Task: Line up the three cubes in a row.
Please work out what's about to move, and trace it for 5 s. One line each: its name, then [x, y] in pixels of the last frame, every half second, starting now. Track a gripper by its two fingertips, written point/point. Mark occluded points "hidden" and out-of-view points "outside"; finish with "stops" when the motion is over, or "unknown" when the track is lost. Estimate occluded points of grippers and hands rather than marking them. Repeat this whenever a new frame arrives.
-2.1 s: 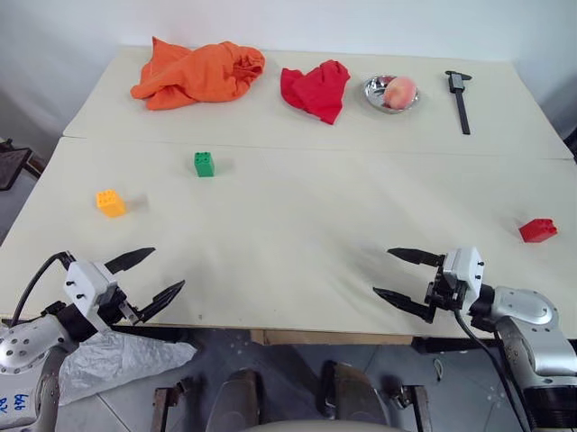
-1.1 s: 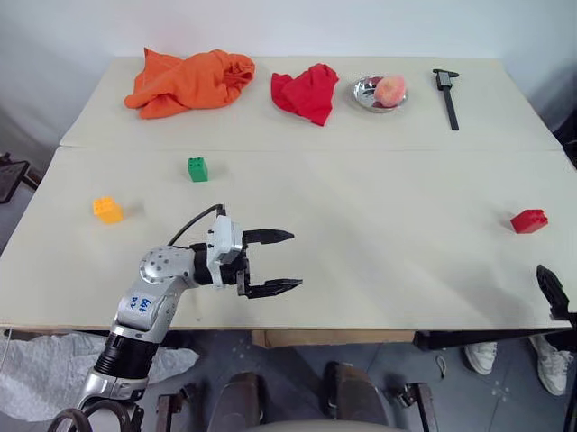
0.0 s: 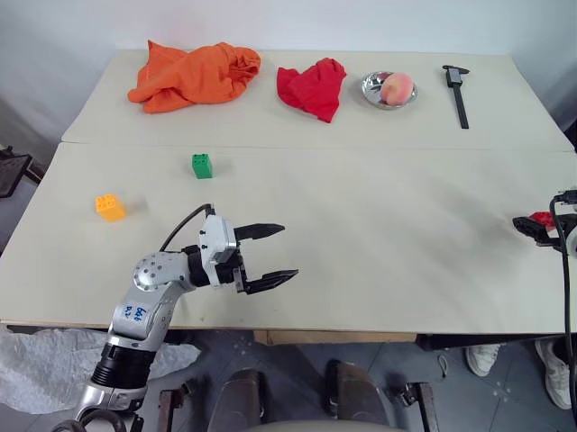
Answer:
red cube: [538, 223] [527, 217] [379, 209] [342, 218] [340, 218] [344, 218] [349, 219] [349, 219] [347, 218] [355, 220] [353, 219]
green cube: [202, 166] [199, 166] [202, 165] [194, 167] [191, 168] [197, 166] [202, 165] [203, 164] [215, 162] [249, 174] [247, 175]
yellow cube: [110, 207] [107, 210] [110, 207] [101, 212] [98, 213] [105, 210] [110, 206] [109, 205] [107, 207] [118, 202] [114, 203]
left gripper: [285, 228]/[299, 271] [284, 223]/[298, 267] [257, 225]/[273, 266] [231, 230]/[252, 266] [120, 251]/[161, 266] [102, 246]/[148, 247] [157, 173]/[197, 172] [185, 158]/[225, 155] [204, 162]/[225, 161] [279, 193]/[283, 213] [245, 161]/[263, 187]
right gripper: [545, 209]/[513, 220] [532, 209]/[511, 216] [378, 197]/[371, 218] [334, 204]/[335, 229] [382, 180]/[375, 216] [406, 185]/[388, 215] [391, 175]/[376, 208] [389, 173]/[372, 207] [388, 181]/[372, 213] [412, 203]/[397, 237] [414, 208]/[396, 241]

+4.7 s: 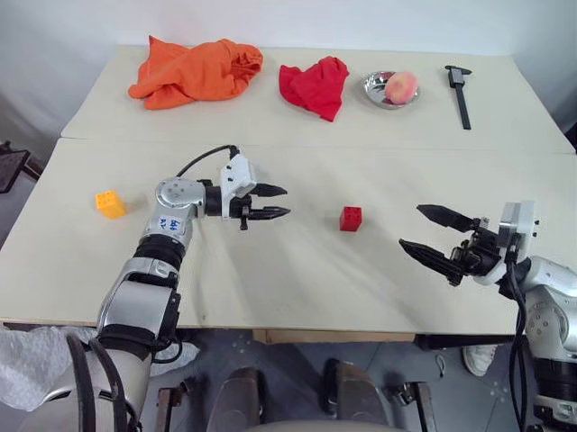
green cube: hidden [247, 175] [247, 175] [247, 175] [237, 169] [233, 166] [233, 166] [236, 171] [255, 191] [275, 211] [293, 220]
left gripper: [288, 192]/[291, 211] [217, 141]/[243, 171] [226, 151]/[242, 166] [234, 160]/[241, 162] [224, 169]/[231, 171] [219, 170]/[232, 171] [216, 162]/[245, 161] [223, 162]/[260, 162] [250, 181]/[273, 190] [276, 200]/[286, 217] [298, 208]/[300, 230]
right gripper: [417, 207]/[398, 240] [412, 209]/[395, 241] [409, 210]/[391, 242] [406, 211]/[388, 243] [404, 210]/[385, 242] [401, 209]/[382, 242] [400, 208]/[382, 241] [400, 208]/[382, 242] [404, 211]/[388, 247] [409, 214]/[393, 253] [414, 220]/[398, 260]

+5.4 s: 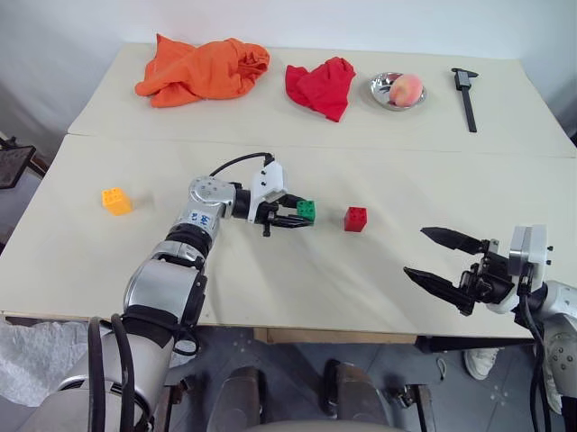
yellow cube: [116, 201] [116, 201] [107, 206] [102, 208] [104, 208] [105, 207] [109, 204] [132, 200] [186, 207] [239, 215] [261, 218]
left gripper: [309, 202]/[313, 222] [312, 202]/[315, 230] [267, 189]/[279, 226] [184, 196]/[209, 222] [95, 223]/[133, 221] [60, 226]/[105, 213] [93, 207]/[129, 202] [119, 204]/[143, 203] [177, 205]/[193, 216] [235, 206]/[243, 229] [261, 204]/[266, 235]
right gripper: [420, 229]/[403, 268] [426, 231]/[407, 270] [409, 219]/[393, 258] [383, 210]/[373, 250] [362, 212]/[356, 254] [348, 213]/[344, 255] [344, 211]/[338, 253] [346, 213]/[339, 255] [362, 216]/[351, 258] [378, 218]/[364, 260] [384, 219]/[369, 260]

